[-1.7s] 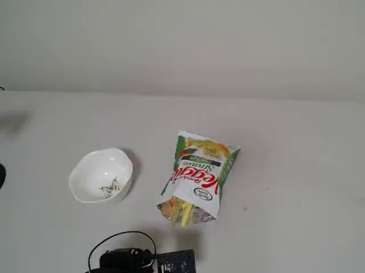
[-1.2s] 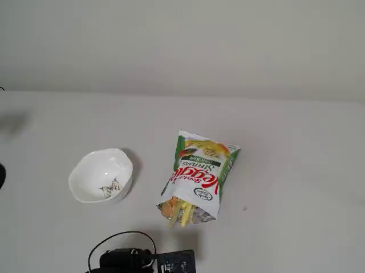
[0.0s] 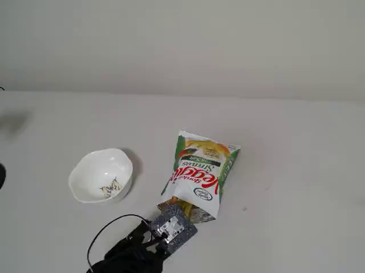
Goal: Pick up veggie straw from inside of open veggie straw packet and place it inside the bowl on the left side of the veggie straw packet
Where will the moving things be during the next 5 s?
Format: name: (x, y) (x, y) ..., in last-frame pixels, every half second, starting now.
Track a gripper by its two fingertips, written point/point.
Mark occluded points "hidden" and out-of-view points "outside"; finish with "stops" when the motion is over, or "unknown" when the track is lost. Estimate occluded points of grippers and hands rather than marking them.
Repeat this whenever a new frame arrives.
yellow veggie straw: (186, 214) (186, 214) (186, 214) (186, 214) (187, 214) (190, 214) (196, 216) (193, 215) (169, 203) (137, 186) (119, 175)
black robot gripper: (144, 222)/(158, 239) (161, 215)/(176, 231) (174, 213)/(187, 226) (178, 215)/(191, 228) (181, 215)/(193, 226) (185, 215)/(196, 225) (189, 217)/(196, 224) (184, 217)/(189, 222) (161, 205)/(165, 210) (129, 188)/(133, 193) (111, 177)/(115, 182)

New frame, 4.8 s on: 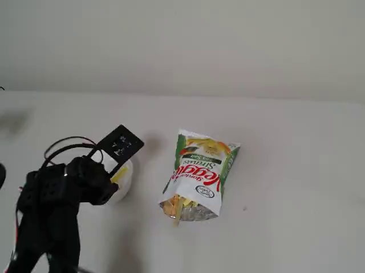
yellow veggie straw: (117, 176) hidden (113, 187) stops
black robot gripper: (109, 178)/(114, 183) (106, 175)/(116, 184) (96, 173)/(108, 185) (96, 189)/(107, 199) (105, 219)/(114, 225) (110, 237)/(118, 240) outside outside outside outside outside

